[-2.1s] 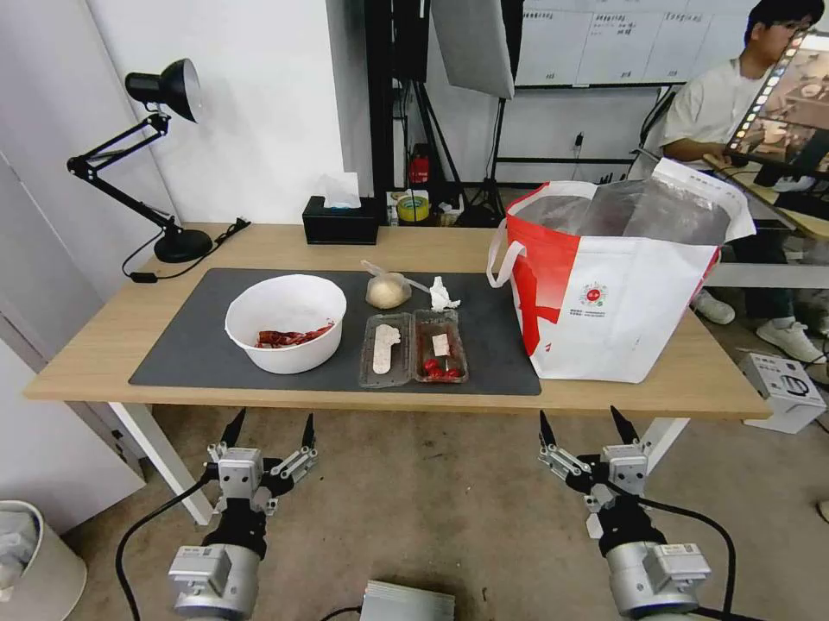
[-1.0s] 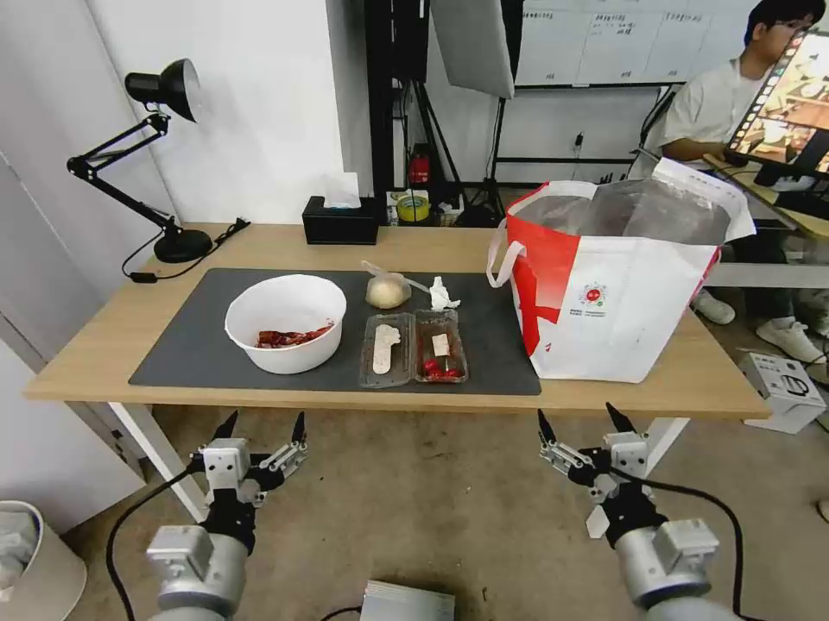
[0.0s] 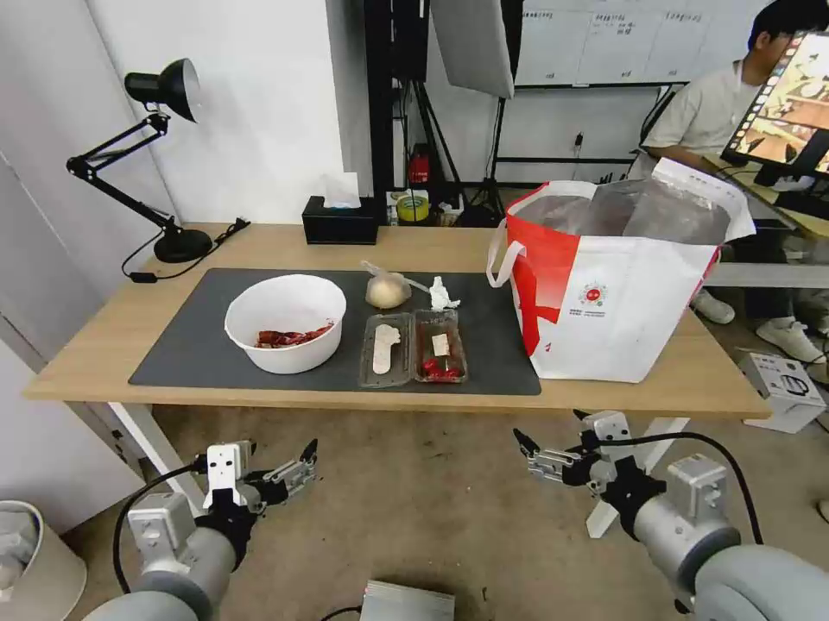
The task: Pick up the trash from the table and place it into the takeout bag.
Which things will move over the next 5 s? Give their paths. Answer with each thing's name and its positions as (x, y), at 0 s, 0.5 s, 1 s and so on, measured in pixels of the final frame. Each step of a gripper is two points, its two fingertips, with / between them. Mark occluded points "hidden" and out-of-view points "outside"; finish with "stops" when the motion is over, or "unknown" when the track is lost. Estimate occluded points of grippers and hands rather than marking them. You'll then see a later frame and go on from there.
robot's left gripper: (253, 448)/(316, 441) (268, 440)/(328, 430) (314, 418)/(360, 395) (351, 408)/(389, 378) (383, 404)/(417, 371) (395, 399)/(428, 367) (402, 391)/(434, 358) (402, 389)/(434, 355) (404, 390)/(435, 356) (398, 390)/(428, 356) (392, 387)/(422, 352)
robot's right gripper: (577, 414)/(516, 433) (576, 413)/(516, 430) (583, 409)/(522, 426) (594, 410)/(531, 426) (599, 411)/(536, 426) (603, 417)/(541, 430) (604, 419)/(542, 431) stops

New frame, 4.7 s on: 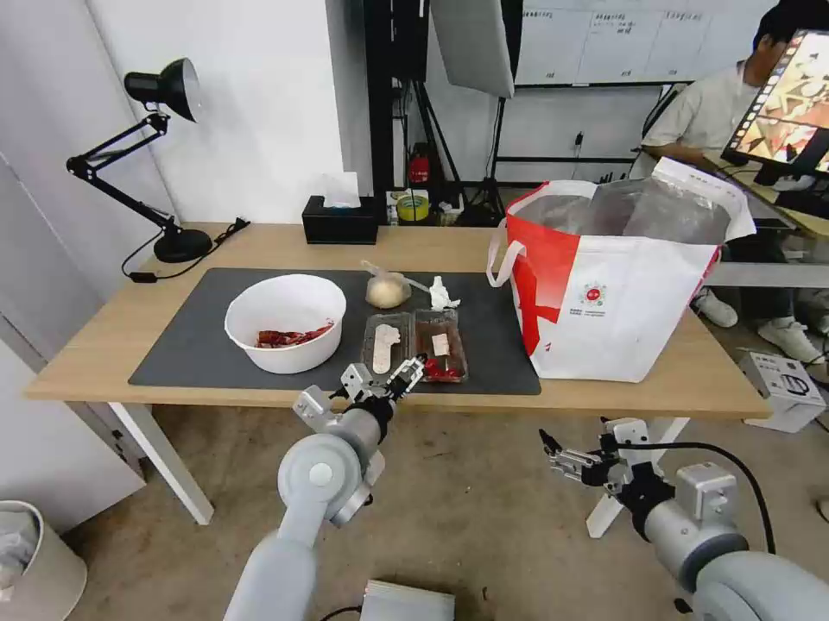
clear plastic clamshell food container: (414, 347) (416, 345) (417, 344) (418, 343) (426, 342) (435, 341) stops
robot's left gripper: (396, 390)/(426, 355) (388, 384)/(417, 348) (382, 373)/(410, 337) (381, 360)/(408, 324) (391, 352)/(419, 316) (401, 345)/(429, 309) (416, 347)/(446, 312) (418, 339)/(455, 312) (419, 317)/(450, 324) (426, 340)/(428, 341) (433, 344)/(433, 344)
robot's right gripper: (604, 422)/(542, 433) (605, 425)/(542, 436) (604, 426)/(542, 438) (604, 426)/(541, 438) (606, 426)/(542, 438) (608, 428)/(544, 439) (611, 429)/(547, 439) (612, 428)/(547, 439) (606, 425)/(542, 435) (586, 385)/(530, 390) (581, 351)/(532, 351)

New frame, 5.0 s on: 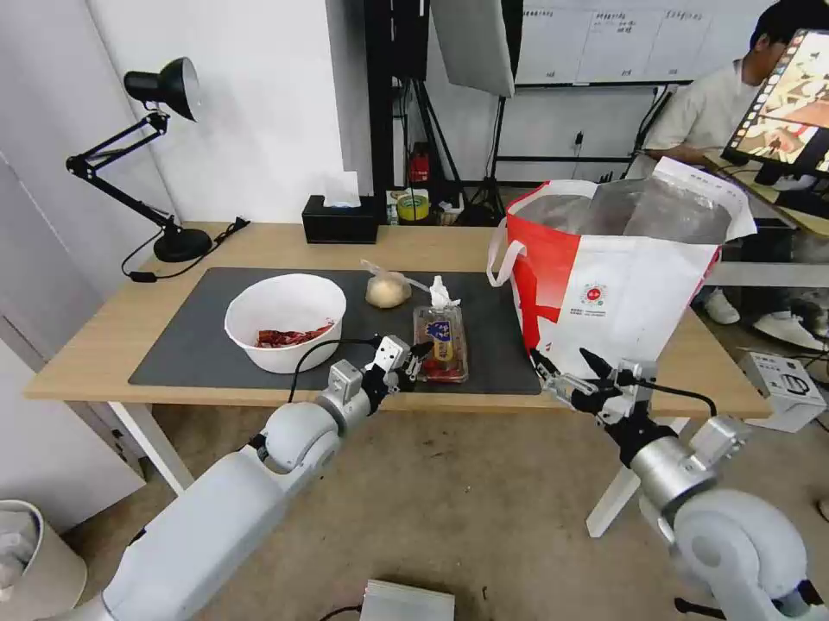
robot's right gripper: (581, 351)/(532, 351) (556, 349)/(517, 338) (520, 346)/(487, 328) (492, 339)/(460, 317) (482, 343)/(449, 321) (467, 337)/(433, 316) (465, 335)/(429, 313) (456, 338)/(420, 316) (450, 344)/(413, 323) (449, 344)/(415, 325) (444, 345)/(430, 338)

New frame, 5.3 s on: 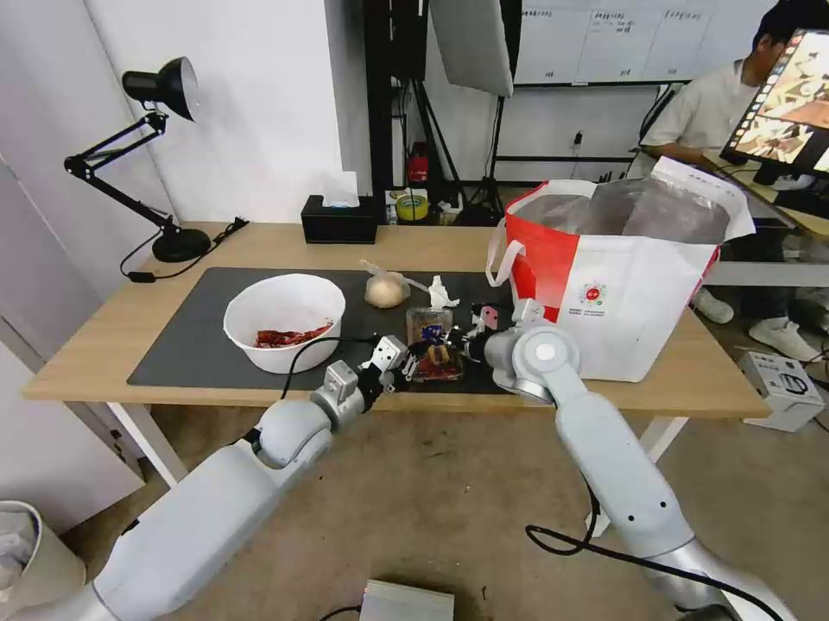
clear plastic clamshell food container: (434, 344) (433, 345) (443, 332) (462, 310) (556, 204) (671, 132) (681, 168) hidden hidden hidden hidden
robot's left gripper: (430, 342)/(430, 342) (409, 341)/(409, 341) (375, 345)/(389, 355) (344, 345)/(385, 367) (324, 347)/(374, 372) (329, 345)/(379, 371) (333, 344)/(384, 371) (336, 347)/(387, 374) (336, 345)/(388, 373) (332, 341)/(384, 369) (326, 338)/(378, 366)
robot's right gripper: (439, 343)/(437, 343) (438, 342)/(438, 342) (442, 330)/(442, 330) (465, 298)/(465, 298) (575, 188)/(575, 188) (692, 120)/(692, 120) (696, 155)/(696, 155) (680, 183)/(680, 183) (674, 200)/(670, 199) (672, 198)/(639, 186) (594, 198)/(542, 204)

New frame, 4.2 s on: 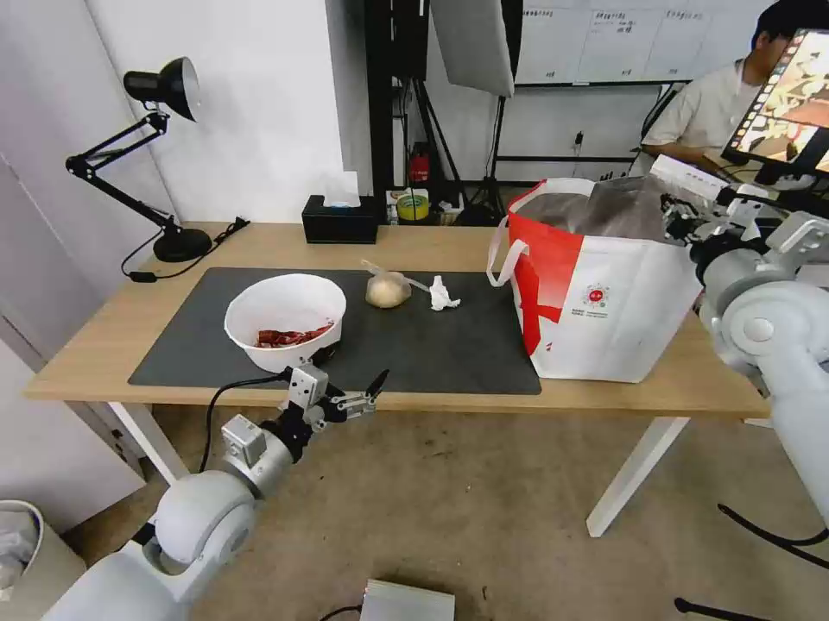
robot's left gripper: (336, 344)/(387, 372) (331, 340)/(382, 368) (317, 337)/(370, 364) (292, 351)/(344, 374) (258, 366)/(310, 386) (247, 381)/(299, 397) (247, 385)/(299, 402) (246, 387)/(298, 404) (243, 384)/(296, 401) (240, 390)/(293, 405) (235, 393)/(289, 408)
robot's right gripper: (681, 203)/(664, 197) (645, 184)/(603, 172) (574, 224)/(522, 242) (557, 319)/(506, 342) (567, 363)/(515, 378) (572, 383)/(520, 395) (566, 390)/(515, 401) (524, 351)/(476, 365) (477, 324)/(431, 336) (465, 297)/(419, 304) (455, 298)/(411, 302)

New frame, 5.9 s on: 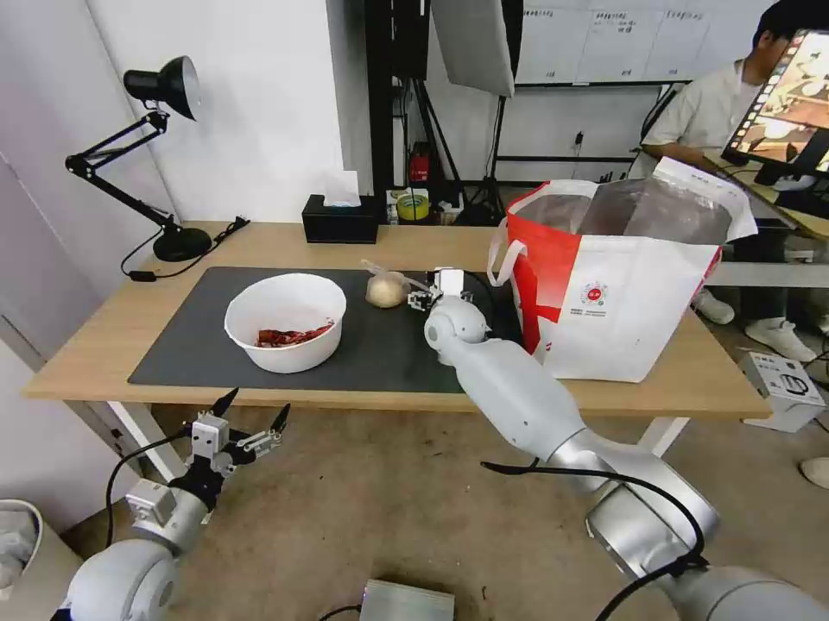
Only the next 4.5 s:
crumpled white tissue: (442, 295) (439, 293) (452, 277) (489, 241) (526, 204) (587, 183) (636, 166) hidden hidden hidden
robot's left gripper: (235, 391)/(289, 406) (237, 391)/(292, 404) (238, 389)/(293, 402) (239, 387)/(295, 401) (245, 384)/(301, 398) (251, 382)/(307, 397) (255, 380)/(310, 396) (259, 378)/(315, 394) (254, 378)/(310, 393) (251, 381)/(307, 396)
robot's right gripper: (459, 293)/(417, 292) (444, 303)/(420, 301) (435, 302)/(435, 302) (446, 296)/(446, 296) (517, 218)/(517, 218) (613, 158)/(613, 158) (635, 184)/(613, 184) (643, 180)/(588, 179) (557, 236)/(506, 250) (538, 323)/(488, 341)

